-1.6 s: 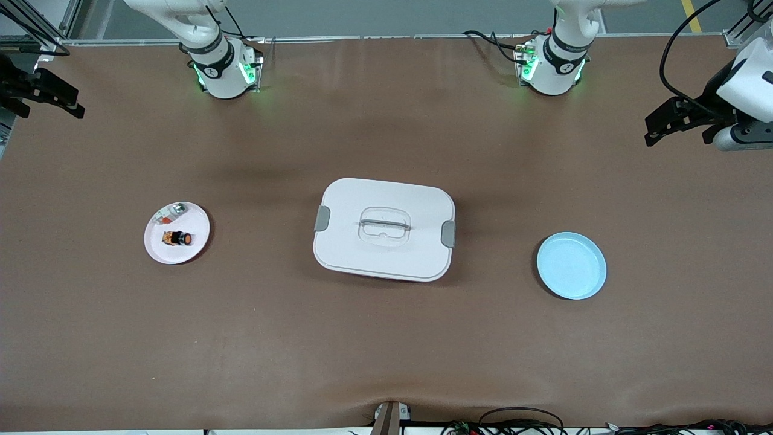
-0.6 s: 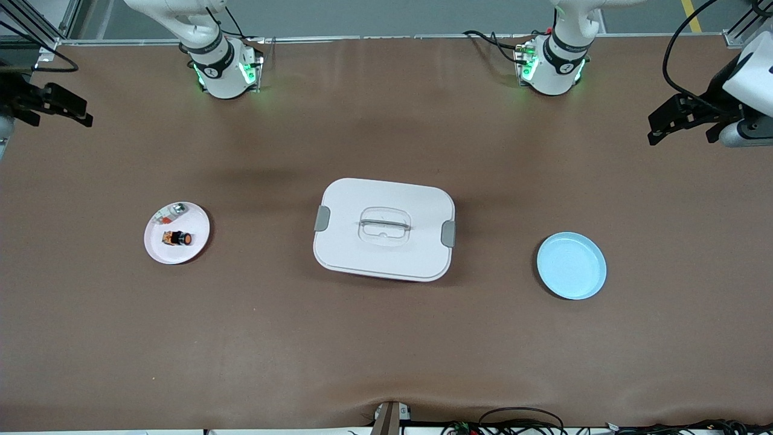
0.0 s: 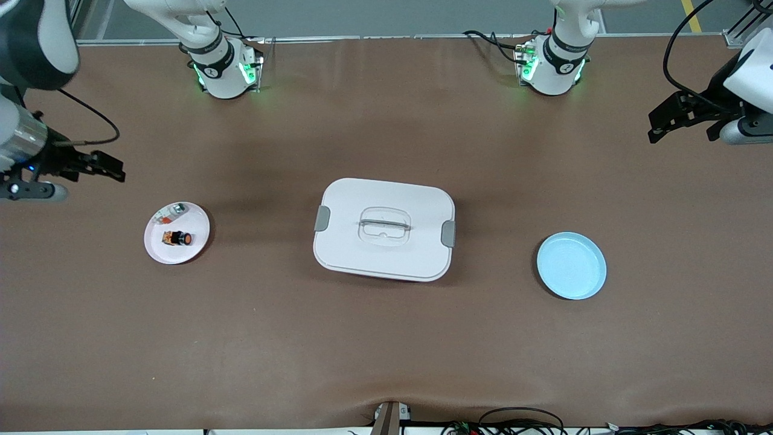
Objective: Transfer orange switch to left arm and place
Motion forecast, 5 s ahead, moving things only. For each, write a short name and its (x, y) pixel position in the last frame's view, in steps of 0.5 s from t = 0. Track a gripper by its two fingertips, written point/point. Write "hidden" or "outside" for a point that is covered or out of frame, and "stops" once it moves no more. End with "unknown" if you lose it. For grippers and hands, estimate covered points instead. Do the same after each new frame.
robot's left gripper: (652, 139)/(706, 137) (652, 139)/(706, 137) (649, 139)/(702, 138) (643, 141)/(696, 141) (642, 143)/(695, 142) (641, 144)/(693, 144) (640, 147)/(692, 146) (641, 147)/(693, 146) (642, 149)/(694, 148) (633, 148)/(684, 149) (633, 148)/(685, 149)
robot's right gripper: (79, 178)/(122, 178) (116, 214)/(154, 215) (137, 233)/(171, 233) (151, 235)/(183, 236) (152, 236)/(183, 237) (155, 236)/(186, 237) (155, 235)/(186, 236) (158, 233)/(188, 234) (160, 235)/(190, 235) (162, 237)/(191, 237) (166, 238)/(188, 238)

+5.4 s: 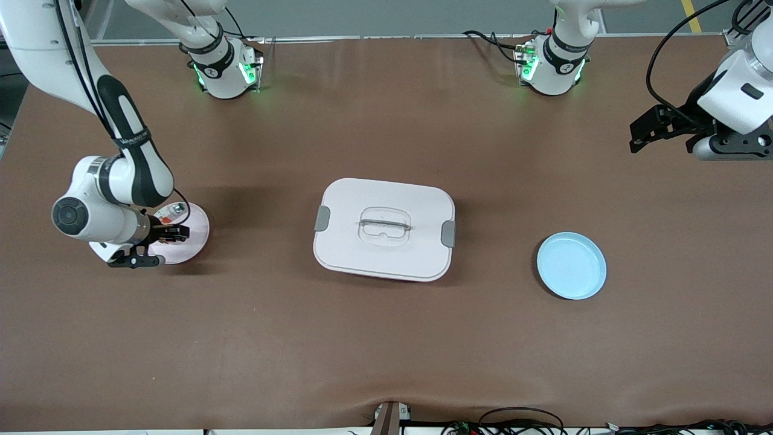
orange and black switch: (175, 234) (173, 215) (206, 193) (278, 174) (364, 158) (418, 165) (450, 163) (454, 164) stops
robot's left gripper: (634, 148)/(685, 148) (633, 148)/(684, 148) (608, 137)/(657, 141) (583, 134)/(630, 142) (543, 137)/(584, 150) (503, 139)/(536, 153) (477, 140)/(504, 153) (470, 147)/(489, 158) (455, 151)/(470, 161) (446, 156)/(458, 164) (444, 157)/(452, 162)
robot's right gripper: (162, 235)/(185, 234) (155, 214)/(180, 215) (180, 183)/(208, 189) (267, 151)/(291, 165) (358, 139)/(377, 159) (416, 147)/(431, 169) (448, 144)/(460, 168) (457, 146)/(469, 171) stops

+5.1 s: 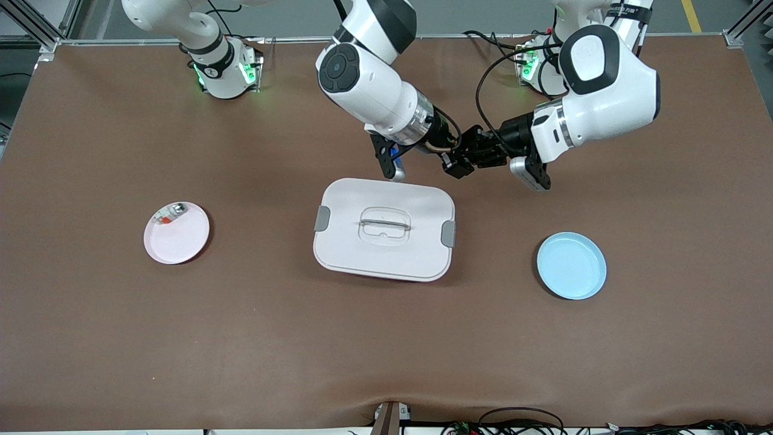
orange and black switch: (457, 164) (457, 164) (482, 177) (507, 191) (533, 204) (550, 224) (568, 245) (567, 249) (566, 255) (568, 260) (572, 262)
robot's left gripper: (444, 157)/(452, 162) (445, 158)/(453, 164) (457, 167)/(465, 173) (479, 179)/(489, 186) (520, 199)/(531, 206) (556, 221)/(567, 230) (573, 246)/(581, 257) (575, 257)/(579, 268) (570, 258)/(574, 271) (567, 253)/(583, 283) (576, 256)/(601, 284)
robot's right gripper: (458, 146)/(470, 170) (459, 147)/(470, 171) (459, 143)/(474, 174) (449, 148)/(464, 181) (389, 133)/(414, 163) (301, 143)/(337, 162) (236, 156)/(277, 167) (152, 173)/(193, 178) (129, 170)/(174, 173) (103, 172)/(149, 173) (89, 173)/(135, 174)

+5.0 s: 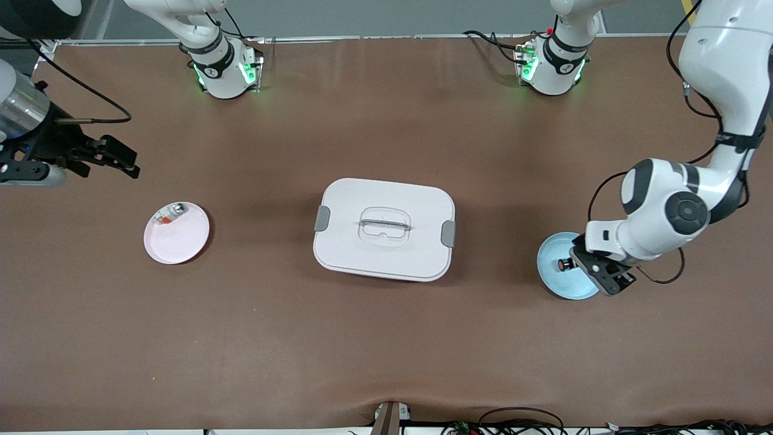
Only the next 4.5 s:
robot's left gripper: (575, 256)/(600, 284) (592, 253)/(629, 273) (610, 251)/(653, 254) (636, 223)/(685, 219) (637, 179)/(688, 174) (639, 149)/(692, 144) (651, 149)/(704, 144) (657, 148)/(711, 144) (667, 145)/(721, 142) (665, 145)/(718, 142)
robot's right gripper: (91, 173)/(137, 174) (55, 176)/(102, 175) (58, 188)/(104, 187) (56, 191)/(102, 190) (55, 191)/(101, 190) (56, 191)/(102, 190) (51, 191)/(98, 191) (44, 191)/(92, 191) (37, 191)/(85, 191) (35, 191)/(84, 191)

